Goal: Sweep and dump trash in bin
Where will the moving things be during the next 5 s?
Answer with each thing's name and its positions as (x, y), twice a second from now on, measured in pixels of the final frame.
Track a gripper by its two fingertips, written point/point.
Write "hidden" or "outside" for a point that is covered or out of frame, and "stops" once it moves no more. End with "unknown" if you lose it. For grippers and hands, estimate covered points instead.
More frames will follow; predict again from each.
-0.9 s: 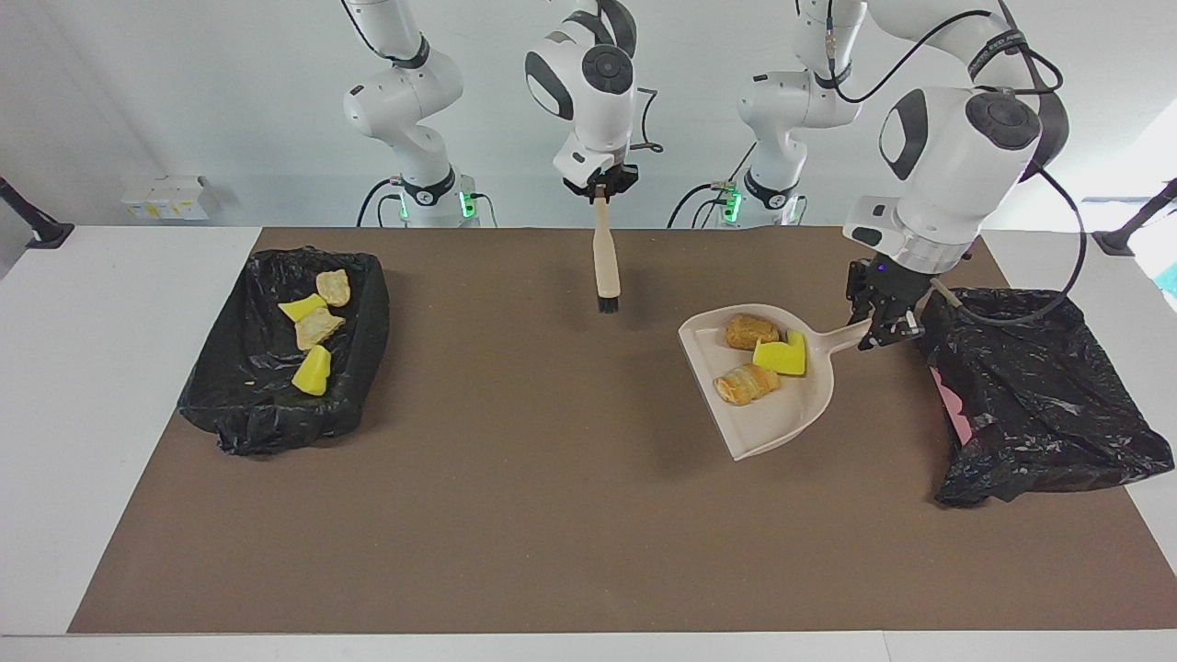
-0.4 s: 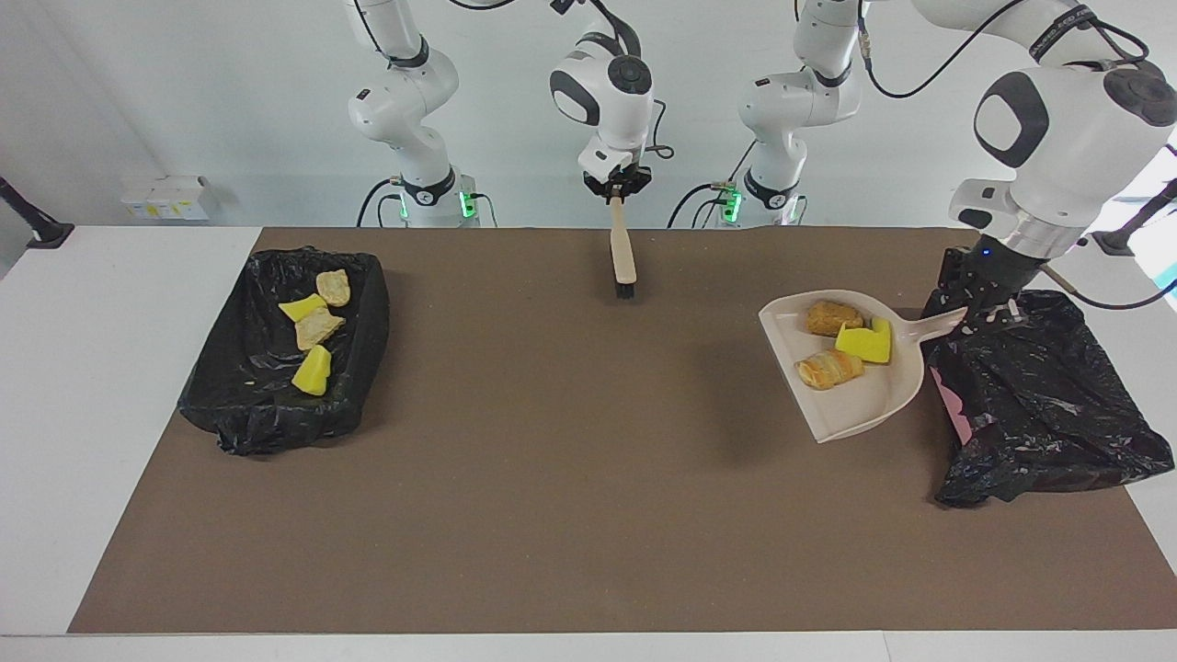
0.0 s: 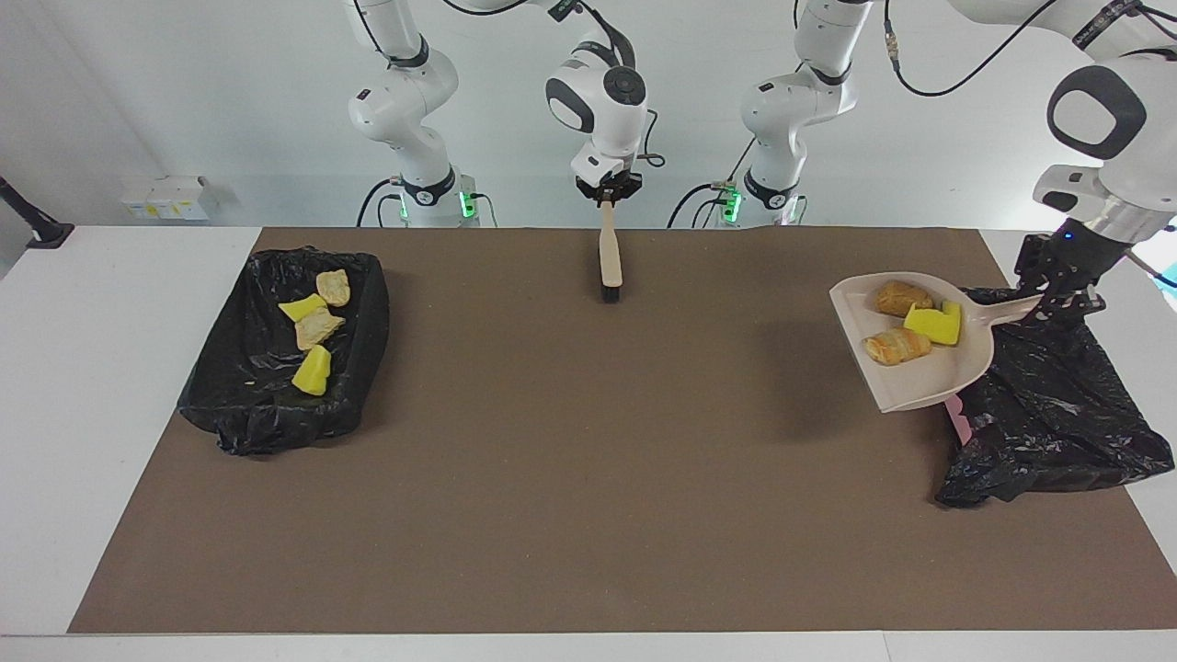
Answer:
beige dustpan: (918, 338) (1003, 326) (1059, 326) (1101, 326) (1116, 319) (1070, 319) (947, 350) (854, 363) (769, 364) (684, 385) (624, 404)
brown bread-like piece: (901, 298) (981, 285) (1005, 290) (1000, 304) (971, 322) stops
yellow sponge piece: (934, 324) (1018, 305) (1057, 304) (1064, 320) (1048, 347) (1054, 347) (1042, 341) stops
golden pastry-like piece: (897, 346) (983, 333) (1025, 337) (1032, 362) (1005, 394) stops
robot's left gripper: (1016, 306)/(1028, 322) (1103, 277)/(1118, 292) (1175, 267)/outside outside outside (1157, 226)/outside (1004, 260)/(1025, 271) (888, 271)/(910, 278) (781, 271)/(802, 274) (688, 297)/(708, 299) (609, 334)/(626, 335)
robot's right gripper: (600, 205)/(612, 205) (603, 205)/(614, 204) (596, 211)/(618, 211) (576, 205)/(607, 205) (459, 197)/(515, 195) (386, 201)/(448, 206) (357, 205)/(421, 212) (331, 207)/(395, 216) stops

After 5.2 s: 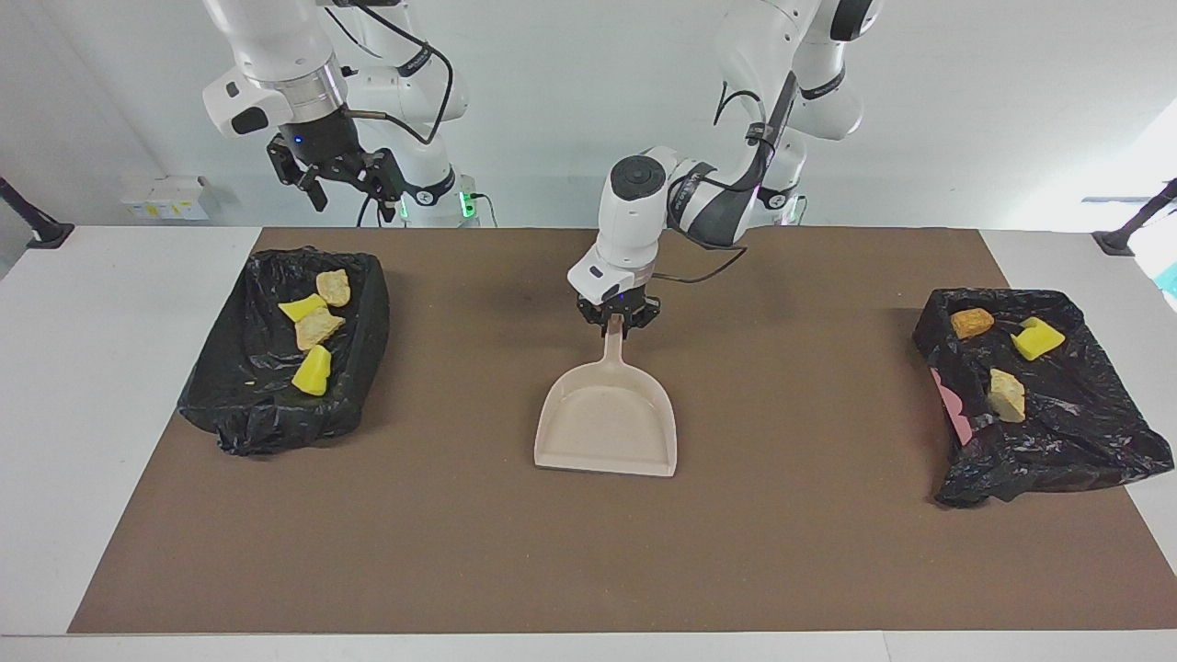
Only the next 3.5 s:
robot's left gripper: (604, 336)/(623, 338) (615, 337)/(668, 339) (716, 356)/(773, 349) (807, 342)/(866, 337) (886, 312)/(947, 315) (893, 269)/(957, 275) (900, 239)/(966, 244) (903, 232)/(969, 237)

